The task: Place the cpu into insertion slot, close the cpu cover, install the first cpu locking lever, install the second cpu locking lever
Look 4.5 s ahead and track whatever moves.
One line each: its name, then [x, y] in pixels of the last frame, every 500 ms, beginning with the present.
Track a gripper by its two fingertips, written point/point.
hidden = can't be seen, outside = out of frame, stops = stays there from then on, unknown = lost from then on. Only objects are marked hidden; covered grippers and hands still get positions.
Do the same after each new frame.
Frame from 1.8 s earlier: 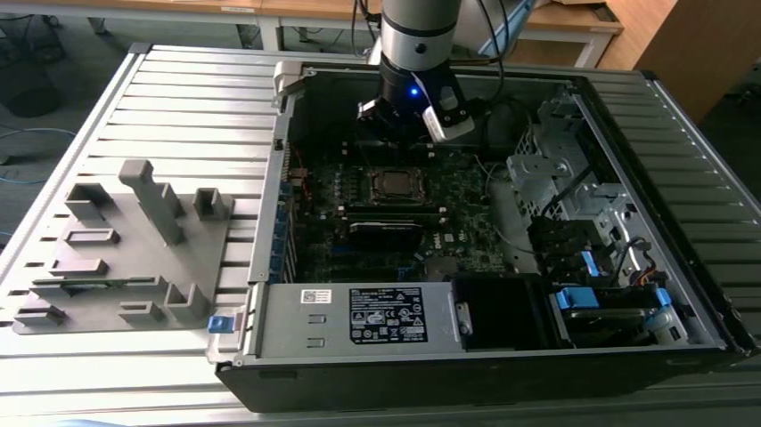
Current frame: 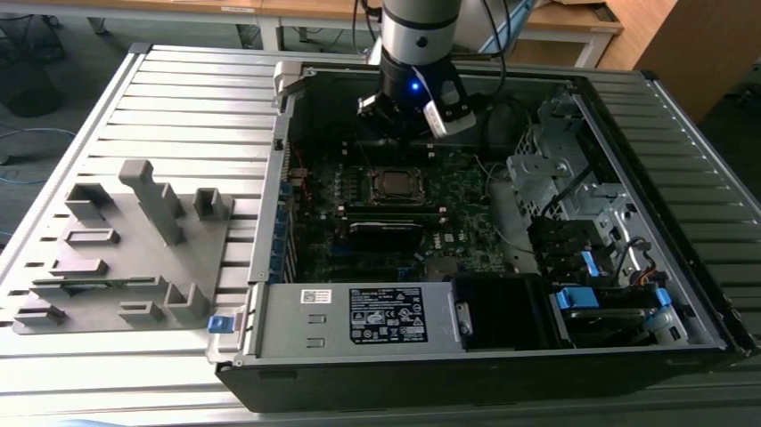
gripper: [403, 149]/[403, 149] [403, 148]/[402, 148] [403, 148]/[402, 148] [402, 148]/[401, 148] [396, 148]/[396, 148] [391, 149]/[390, 149] stops

